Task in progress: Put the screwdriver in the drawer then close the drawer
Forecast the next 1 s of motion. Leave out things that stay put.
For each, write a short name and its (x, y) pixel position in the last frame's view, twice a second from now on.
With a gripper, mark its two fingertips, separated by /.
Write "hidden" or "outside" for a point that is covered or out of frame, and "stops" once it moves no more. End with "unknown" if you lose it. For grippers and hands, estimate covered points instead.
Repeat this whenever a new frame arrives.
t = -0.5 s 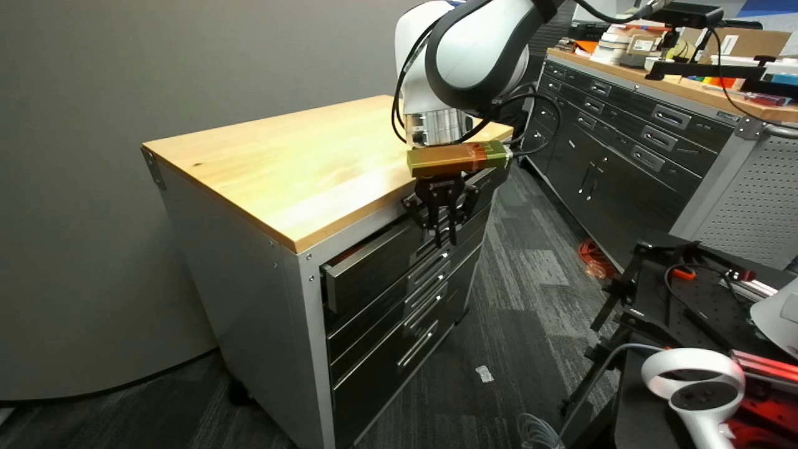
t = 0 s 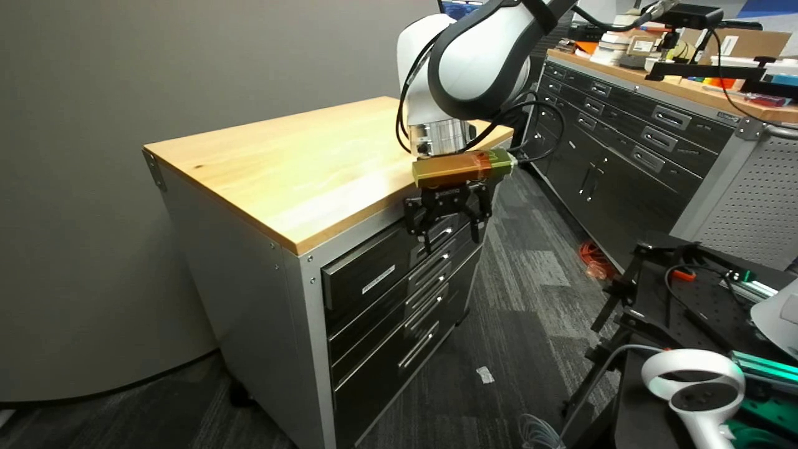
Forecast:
gripper: (473, 242)/(432, 252) (474, 239)/(429, 250) (478, 161)/(433, 177)

